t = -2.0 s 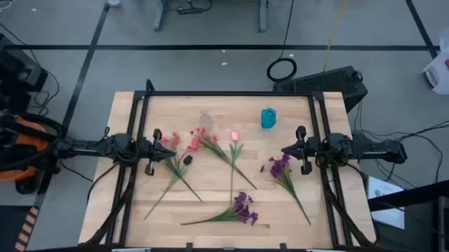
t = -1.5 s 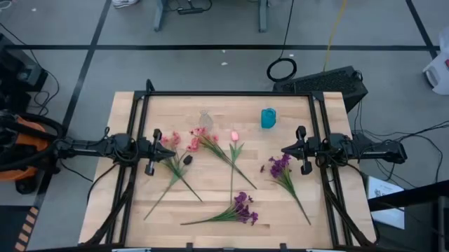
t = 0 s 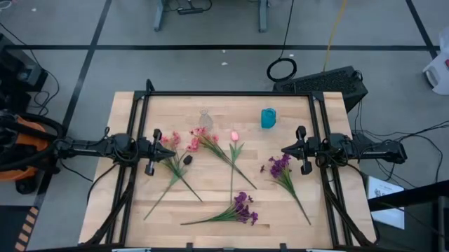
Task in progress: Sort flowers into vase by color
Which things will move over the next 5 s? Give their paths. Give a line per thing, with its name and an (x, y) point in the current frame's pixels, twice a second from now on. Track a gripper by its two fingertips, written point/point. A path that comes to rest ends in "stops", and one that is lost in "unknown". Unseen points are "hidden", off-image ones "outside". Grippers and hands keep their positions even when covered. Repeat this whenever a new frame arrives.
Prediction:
robot's left gripper: (176, 154)/(176, 155) (176, 154)/(176, 155) (176, 154)/(176, 155) (176, 154)/(176, 155) (176, 154)/(176, 155) (176, 154)/(176, 155) (176, 154)/(176, 155) (176, 152)/(176, 153) (175, 147)/(175, 148) (167, 138)/(167, 139) (174, 124)/(174, 125)
robot's right gripper: (281, 150)/(281, 150) (281, 150)/(281, 150) (281, 150)/(281, 150) (281, 150)/(281, 150) (282, 149)/(282, 149) (291, 140)/(291, 140) (296, 125)/(296, 125) (284, 122)/(284, 122) (276, 125)/(276, 125) (275, 130)/(275, 130) (270, 149)/(270, 149)

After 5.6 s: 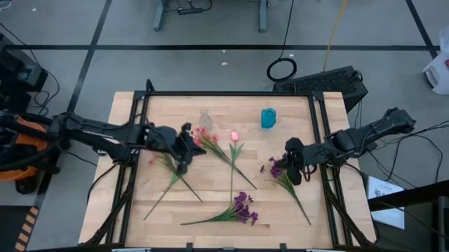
purple flower bunch: (231, 213) (231, 213) (231, 213) (231, 213) (231, 213) (231, 213) (231, 213) (231, 213) (231, 213) (234, 209) (235, 192)
robot's left gripper: (207, 152)/(207, 153) (212, 171)/(212, 172) (213, 182)/(213, 183) (213, 203)/(213, 204) (214, 217)/(214, 218) (213, 217)/(213, 218) (218, 213)/(218, 225) (218, 215)/(219, 226) (219, 219)/(219, 220) (221, 217)/(221, 218) (219, 197)/(219, 198)
robot's right gripper: (276, 167)/(276, 167) (283, 184)/(283, 184) (287, 190)/(287, 190) (290, 188)/(290, 187) (292, 179)/(296, 176) (288, 179)/(292, 176) (275, 184)/(279, 180) (271, 183)/(274, 179) (265, 188)/(268, 183) (265, 193)/(268, 187) (256, 200)/(259, 194)

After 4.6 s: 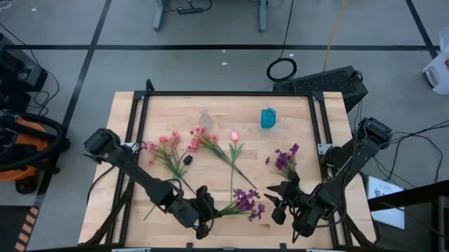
purple flower bunch: (235, 208) (235, 188) (244, 187) (248, 184) (250, 179) (252, 173) (261, 170) (271, 167) (281, 164) stops
robot's left gripper: (222, 214)/(222, 215) (222, 194)/(222, 195) (235, 197)/(235, 198) (239, 200)/(239, 201) (239, 201)/(238, 203) (237, 192)/(236, 204) (217, 178)/(220, 191) (198, 178)/(203, 188) (180, 174)/(188, 182) (172, 183)/(182, 187) (168, 184)/(178, 189)
robot's right gripper: (264, 194)/(267, 188) (251, 202)/(254, 196) (226, 205)/(228, 197) (220, 204)/(221, 195) (220, 200)/(220, 199) (232, 199)/(232, 199) (269, 204)/(269, 204) (302, 199)/(302, 199) (301, 196)/(302, 196) (300, 202)/(305, 198) (296, 209)/(300, 203)

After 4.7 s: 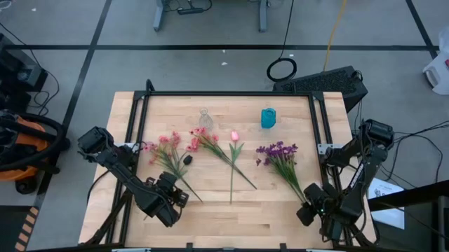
pink flower bunch: (170, 160) (170, 160) (170, 162) (170, 164) (170, 166) (170, 166) (170, 167) (165, 172) (163, 163) (193, 152) (200, 155)
black tulip: (173, 181) (173, 181) (175, 183) (177, 185) (180, 188) (180, 188) (180, 188) (179, 192) stops
robot's left gripper: (170, 185)/(179, 190) (168, 183)/(177, 187) (181, 193)/(186, 195) (197, 193)/(198, 199) (198, 179)/(202, 184) (192, 175)/(196, 180) (191, 174)/(196, 179) (192, 174)/(196, 178) (191, 173)/(195, 177) (189, 175)/(193, 181) (190, 187)/(194, 193)
robot's right gripper: (303, 204)/(307, 200) (290, 211)/(293, 204) (285, 214)/(286, 206) (278, 207)/(280, 200) (253, 201)/(256, 194) (216, 201)/(217, 194) (205, 199)/(207, 192) (206, 194)/(206, 194) (209, 189)/(209, 189) (229, 191)/(229, 191) (227, 189)/(228, 188)

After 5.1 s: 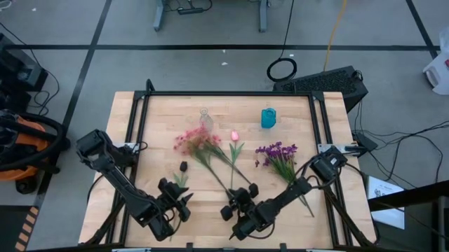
pink flower bunch: (214, 149) (214, 149) (213, 149) (210, 149) (203, 149) stops
black tulip: (179, 192) (179, 192) (179, 192) (180, 193) (180, 193) (180, 193) (180, 193) (181, 193) (184, 194) (191, 197) (217, 187)
robot's left gripper: (189, 189)/(193, 194) (179, 189)/(183, 194) (180, 194)/(184, 198) (178, 195)/(182, 200) (178, 195)/(182, 200) (177, 200)/(182, 204) (178, 200)/(186, 207) (181, 200)/(184, 203) (178, 203)/(178, 203) (183, 206)/(183, 207) (216, 197)/(216, 197)
robot's right gripper: (226, 191)/(228, 190) (230, 195)/(236, 188) (235, 165)/(235, 164) (227, 161)/(227, 161) (218, 165)/(218, 164) (228, 180)/(228, 180) (233, 187)/(234, 187) (233, 186)/(233, 186) (235, 194)/(235, 194) (245, 216)/(245, 216) (250, 229)/(250, 229)

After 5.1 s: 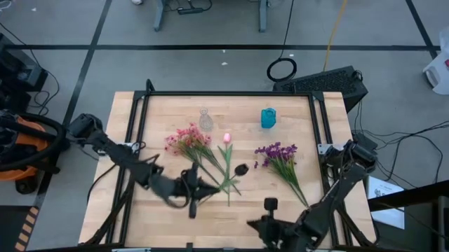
black tulip: (224, 185) (234, 153) (232, 146) (232, 144) (232, 141) (233, 139) (233, 137) (232, 134) (232, 135) (252, 114) (271, 94)
robot's left gripper: (221, 189)/(221, 189) (233, 160)/(233, 160) (230, 154)/(230, 154) (230, 150)/(230, 150) (231, 146)/(231, 146) (231, 144)/(231, 144) (231, 141)/(231, 141) (231, 140)/(231, 140) (231, 138)/(231, 142) (228, 129)/(230, 143) (227, 133)/(229, 148)
robot's right gripper: (246, 220)/(246, 220) (234, 188)/(234, 187) (236, 167)/(236, 164) (233, 155)/(235, 145) (230, 150)/(232, 141) (230, 143)/(231, 139) (230, 140)/(231, 138) (230, 139)/(230, 138) (230, 139)/(230, 139) (241, 131)/(241, 131) (267, 98)/(267, 98)

